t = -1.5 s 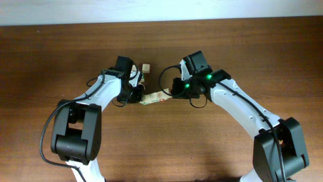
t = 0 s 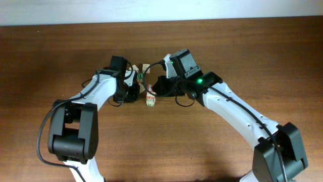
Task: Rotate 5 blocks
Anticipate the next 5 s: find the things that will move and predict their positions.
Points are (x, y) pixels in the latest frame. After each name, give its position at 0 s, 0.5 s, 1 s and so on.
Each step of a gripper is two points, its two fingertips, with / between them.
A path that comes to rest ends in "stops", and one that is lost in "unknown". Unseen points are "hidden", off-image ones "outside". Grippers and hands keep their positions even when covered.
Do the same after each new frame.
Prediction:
robot's left gripper: (137, 99)/(137, 99) (136, 98)/(136, 98) (134, 99)/(137, 98) (134, 99)/(138, 98) (133, 99)/(138, 98) (130, 98)/(142, 97) (121, 97)/(135, 96) (121, 97)/(134, 96) (121, 97)/(134, 96) (121, 97)/(135, 96) (96, 78)/(116, 76)
robot's right gripper: (154, 90)/(154, 90) (150, 90)/(150, 90) (150, 90)/(150, 90) (150, 90)/(150, 90) (150, 90)/(150, 90) (150, 90)/(150, 90) (151, 90)/(151, 90) (148, 91)/(149, 91) (148, 92)/(149, 91) (146, 88)/(148, 87) (199, 66)/(210, 61)

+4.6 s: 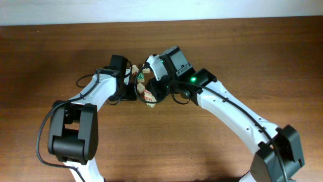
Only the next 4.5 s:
robot's left gripper: (120, 97)/(135, 96) (80, 71)/(105, 66) (57, 69)/(84, 61) (56, 69)/(84, 61) (56, 69)/(84, 61) (56, 68)/(84, 61) (53, 72)/(82, 65) (63, 107)/(93, 102) (70, 117)/(99, 114) (70, 117)/(99, 114)
robot's right gripper: (146, 88)/(149, 87) (211, 70)/(230, 64) (233, 96)/(266, 87) (250, 100)/(285, 98) (231, 108)/(260, 104) (229, 110)/(257, 107) stops

